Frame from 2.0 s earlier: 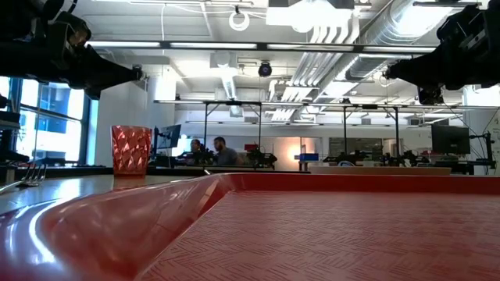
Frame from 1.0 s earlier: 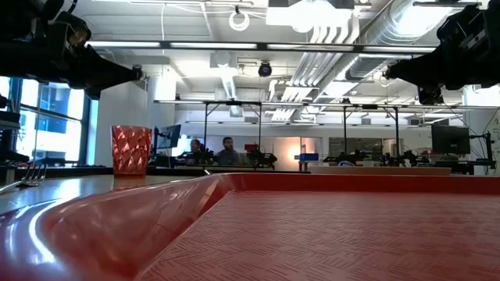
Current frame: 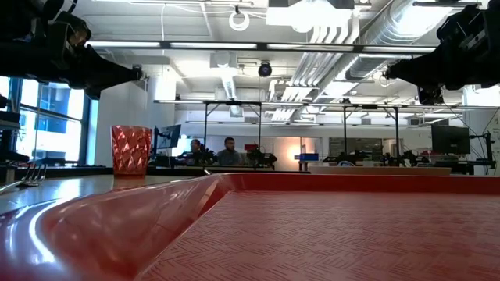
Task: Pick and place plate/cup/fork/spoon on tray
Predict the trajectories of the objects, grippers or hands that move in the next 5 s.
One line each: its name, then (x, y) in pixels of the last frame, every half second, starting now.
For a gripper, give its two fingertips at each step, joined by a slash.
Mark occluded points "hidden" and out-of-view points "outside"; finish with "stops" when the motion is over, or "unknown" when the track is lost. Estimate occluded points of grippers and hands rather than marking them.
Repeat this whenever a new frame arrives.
robot's left gripper: (137, 76)/(137, 76) (137, 76)/(137, 76) (137, 76)/(137, 76) (137, 76)/(137, 76) (138, 67)/(138, 67) (143, 62)/(143, 62) (182, 67)/(183, 66) (260, 101)/(267, 96) (309, 124)/(321, 120) (316, 150)/(329, 147) (311, 167)/(322, 166)
robot's right gripper: (390, 72)/(390, 72) (390, 72)/(390, 72) (390, 72)/(390, 72) (390, 72)/(390, 72) (385, 70)/(385, 70) (379, 91)/(379, 91) (367, 99)/(367, 99) (366, 75)/(366, 75) (370, 69)/(381, 78) (369, 68)/(382, 78) (370, 64)/(382, 74)

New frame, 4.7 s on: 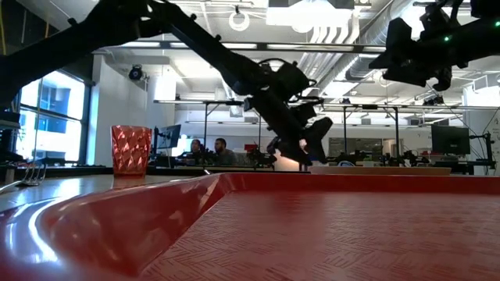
pink plate: (380, 173) (384, 173) (389, 173) (368, 150) (364, 157) (375, 162) (433, 162) (469, 176) (445, 158) (461, 192) (461, 193)
robot's left gripper: (313, 164)/(325, 162) (313, 170)/(323, 168) (315, 171)/(322, 169) (317, 171)/(318, 171) (315, 167)/(315, 167) (325, 140)/(325, 140) (379, 116)/(379, 116) (409, 129)/(409, 128) (399, 134)/(408, 132) (382, 84)/(387, 80) (336, 52)/(337, 50)
robot's right gripper: (369, 66)/(381, 76) (371, 62)/(383, 72) (371, 60)/(384, 71) (370, 59)/(382, 71) (370, 60)/(382, 70) (370, 60)/(382, 70) (370, 59)/(382, 70) (370, 59)/(382, 69) (371, 57)/(382, 68) (367, 53)/(377, 66) (362, 57)/(370, 71)

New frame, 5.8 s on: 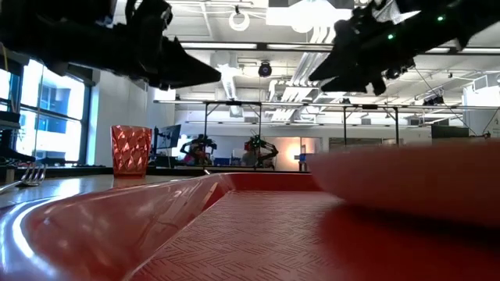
robot's left gripper: (221, 78)/(222, 76) (219, 91)/(220, 89) (200, 105)/(201, 104) (195, 92)/(196, 89) (189, 105)/(191, 103) (188, 111)/(190, 109) (189, 117)/(191, 115) (189, 122)/(191, 120) stops
robot's right gripper: (308, 80)/(319, 90) (259, 95)/(273, 101) (226, 114)/(241, 119) (221, 108)/(235, 114) (235, 133)/(249, 138) (232, 138)/(247, 145) (237, 152)/(252, 154) (229, 181)/(241, 180) (239, 167)/(245, 164) (250, 176)/(255, 175) (242, 173)/(246, 172)

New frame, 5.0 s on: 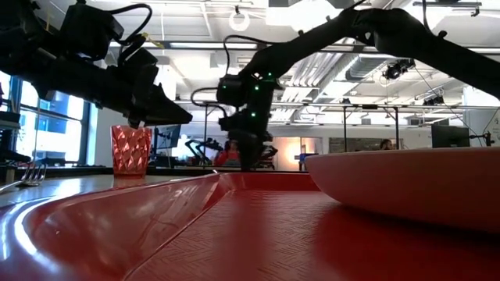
robot's left gripper: (191, 121)/(192, 120) (189, 121)/(191, 120) (186, 123)/(189, 122) (183, 128)/(186, 127) (184, 130)/(187, 129) (181, 136)/(184, 134) (173, 152)/(176, 150) (168, 151)/(171, 149) (192, 133)/(195, 129) (216, 123)/(223, 122) (217, 126)/(224, 124)
robot's right gripper: (242, 173)/(246, 172) (252, 175)/(257, 176) (234, 155)/(236, 155) (206, 150)/(216, 153) (210, 150)/(220, 155) (243, 162)/(248, 162) (224, 129)/(224, 129) (191, 118)/(191, 118) (246, 136)/(246, 136) (258, 152)/(258, 152) (264, 128)/(264, 128)

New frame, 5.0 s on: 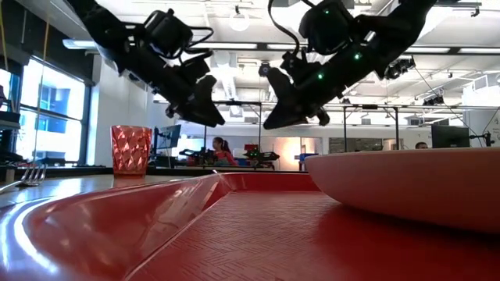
robot's left gripper: (217, 126)/(224, 124) (231, 144)/(239, 142) (231, 152)/(238, 149) (228, 152)/(236, 149) (227, 163)/(235, 162) (220, 163)/(228, 163) (221, 163)/(225, 164) (219, 176)/(223, 178) (214, 170)/(219, 170) (212, 175)/(217, 173) (211, 177)/(217, 175)
robot's right gripper: (264, 128)/(264, 128) (261, 130)/(261, 130) (267, 134)/(267, 134) (267, 133)/(267, 133) (269, 137)/(269, 137) (268, 137)/(269, 137) (270, 143)/(270, 143) (266, 138)/(266, 138) (270, 142)/(270, 142) stops

